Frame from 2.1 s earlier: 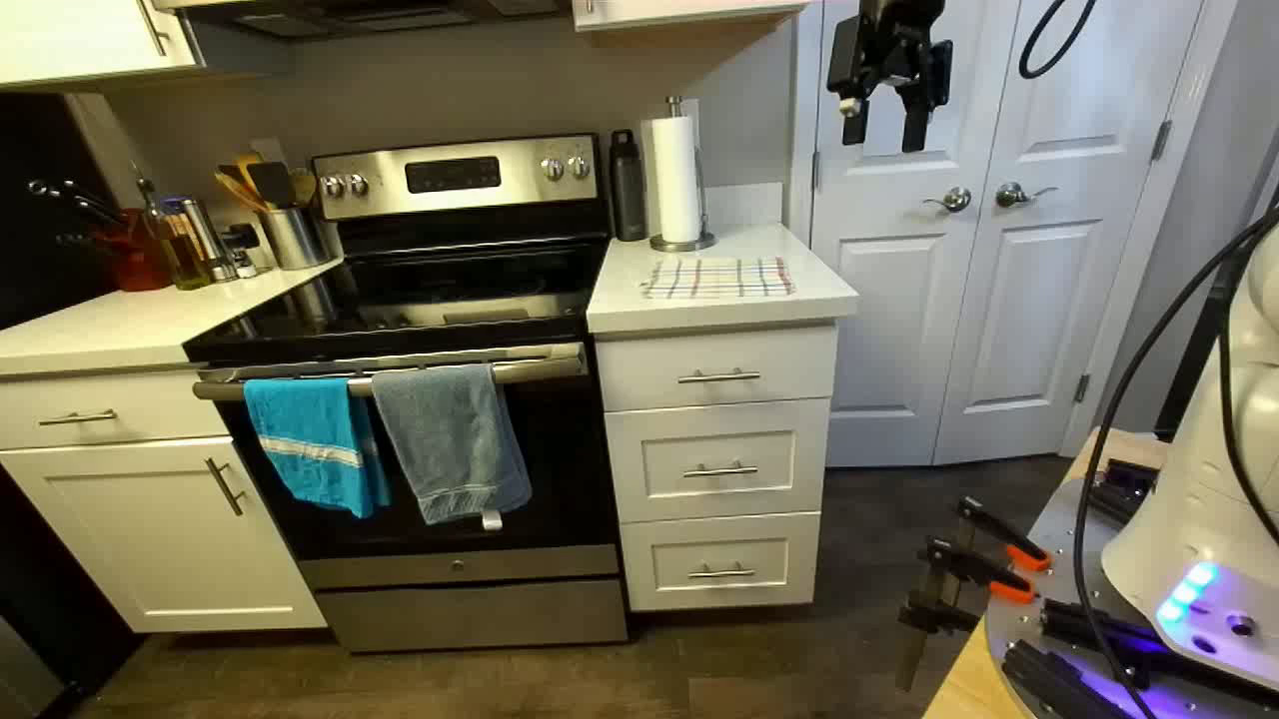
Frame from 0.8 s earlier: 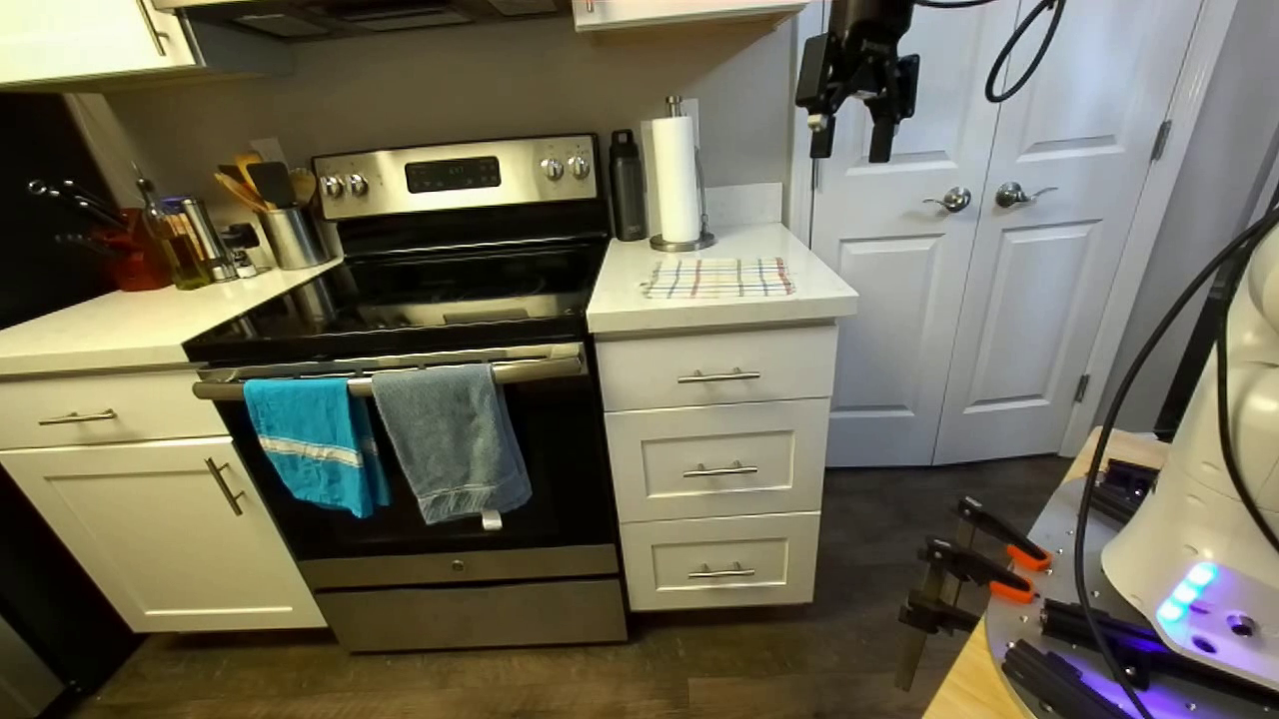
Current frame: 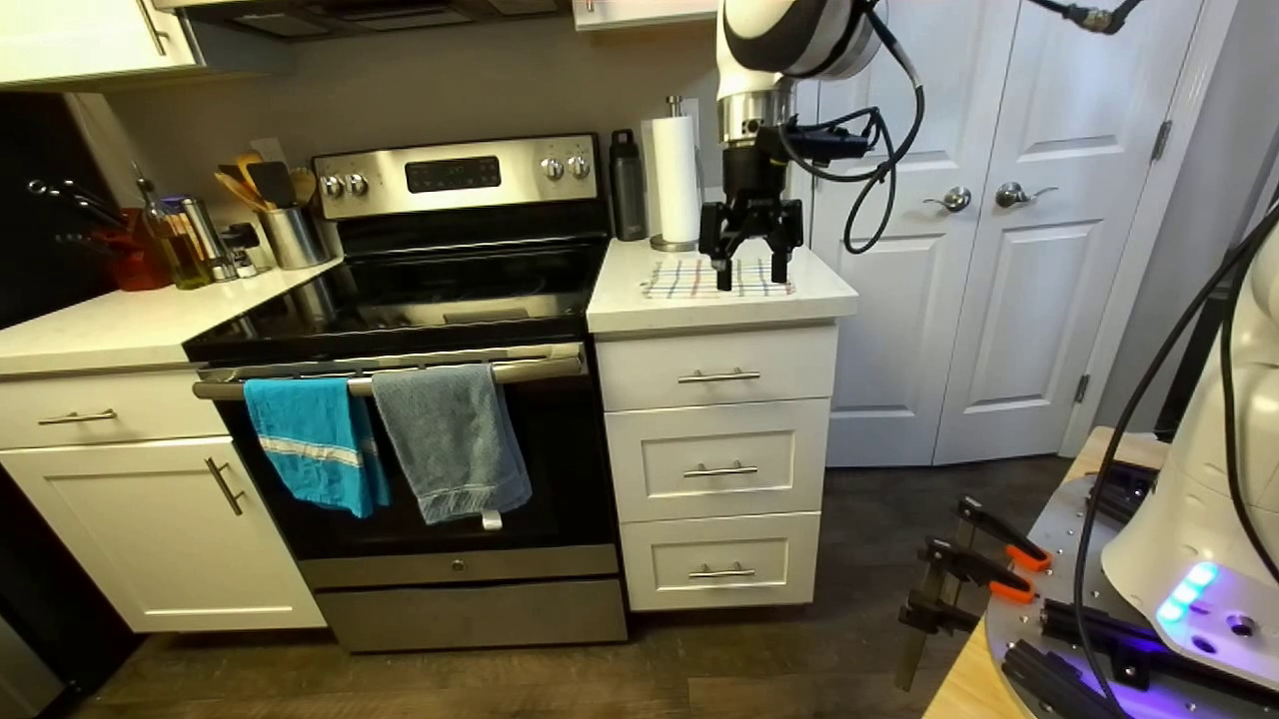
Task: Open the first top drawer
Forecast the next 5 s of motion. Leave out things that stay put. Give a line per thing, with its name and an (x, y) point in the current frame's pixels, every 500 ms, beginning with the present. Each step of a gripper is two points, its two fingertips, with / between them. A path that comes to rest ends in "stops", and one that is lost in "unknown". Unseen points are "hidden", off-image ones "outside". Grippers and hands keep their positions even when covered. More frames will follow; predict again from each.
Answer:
gripper: (778, 283)/(727, 291) (773, 287)/(722, 294) (770, 278)/(724, 291) (746, 319)/(704, 338) (712, 336)/(673, 355) (699, 333)/(673, 365) (697, 338)/(679, 374) (697, 337)/(679, 373) (696, 341)/(679, 378) (693, 358)/(683, 398) (681, 366)/(680, 408)

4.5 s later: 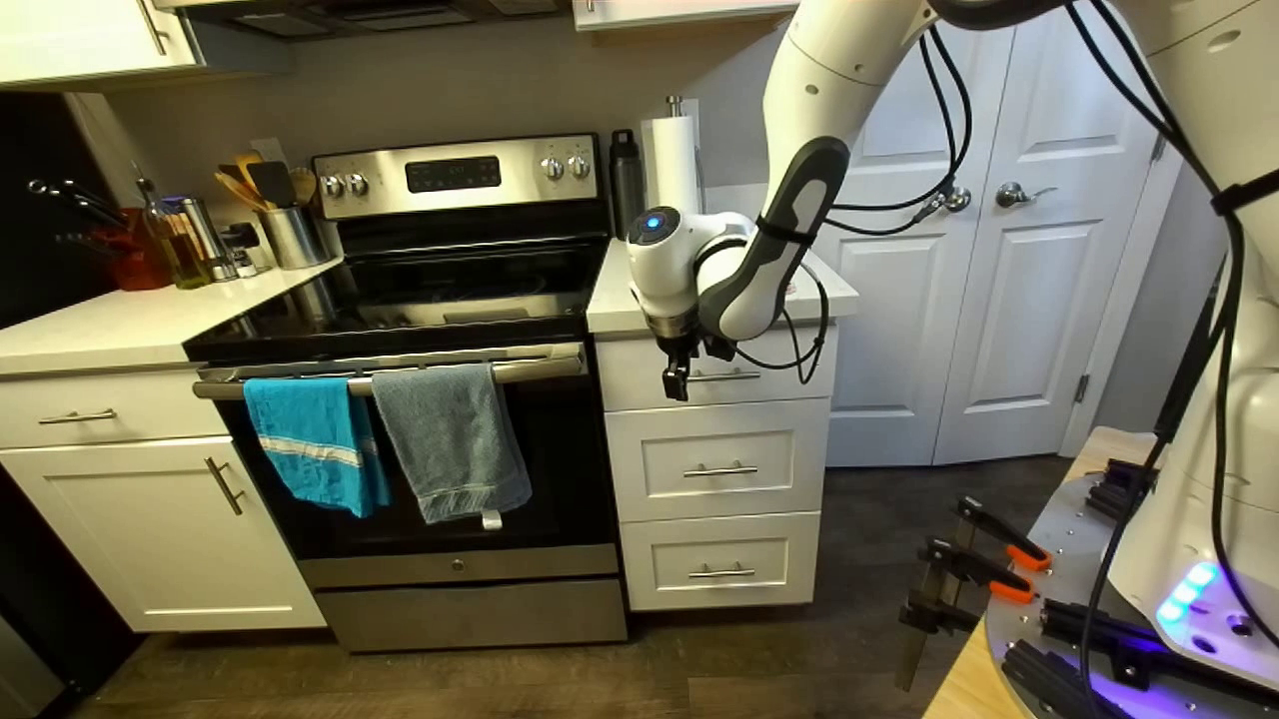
gripper: (694, 357)/(683, 397) (682, 366)/(681, 408) (677, 372)/(680, 413) (686, 385)/(687, 425) (690, 383)/(689, 423) (690, 382)/(689, 421) (691, 383)/(692, 421) (691, 386)/(696, 422) (692, 388)/(702, 423) (693, 390)/(708, 424) (694, 409)/(723, 441)

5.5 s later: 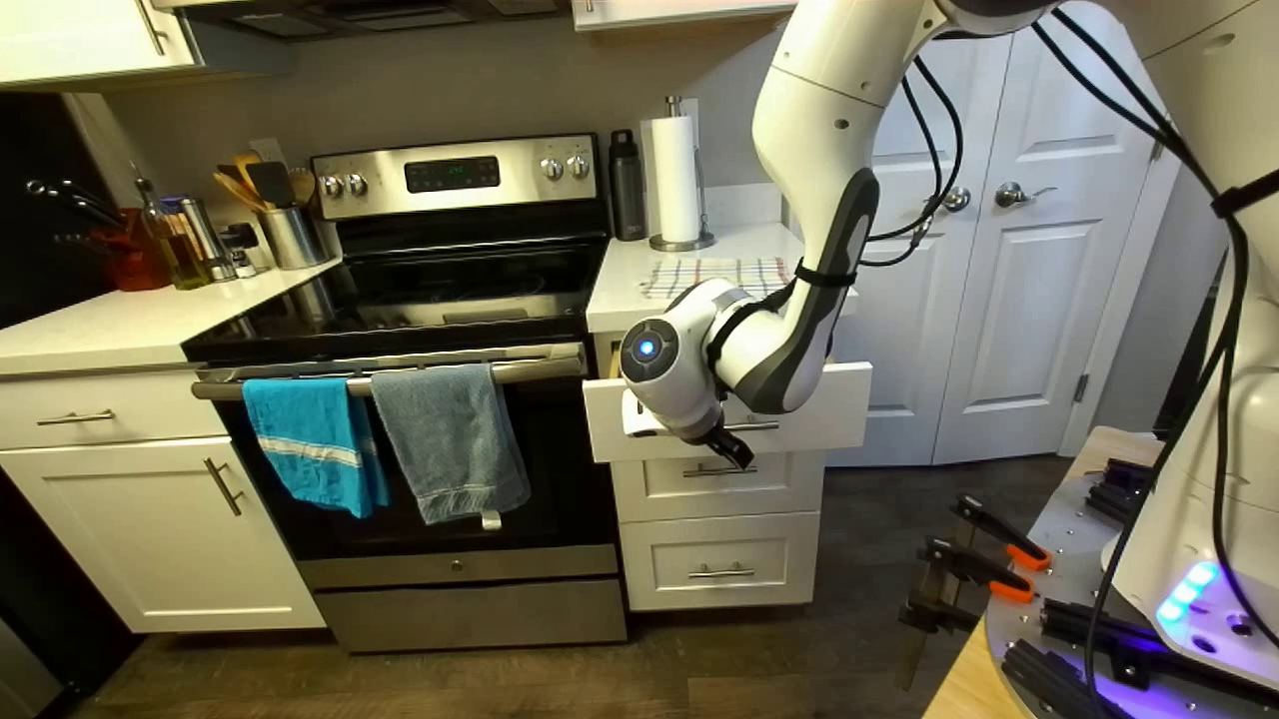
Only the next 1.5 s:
gripper: (695, 428)/(735, 459) (690, 431)/(731, 465) (665, 426)/(700, 467) (645, 390)/(671, 436)

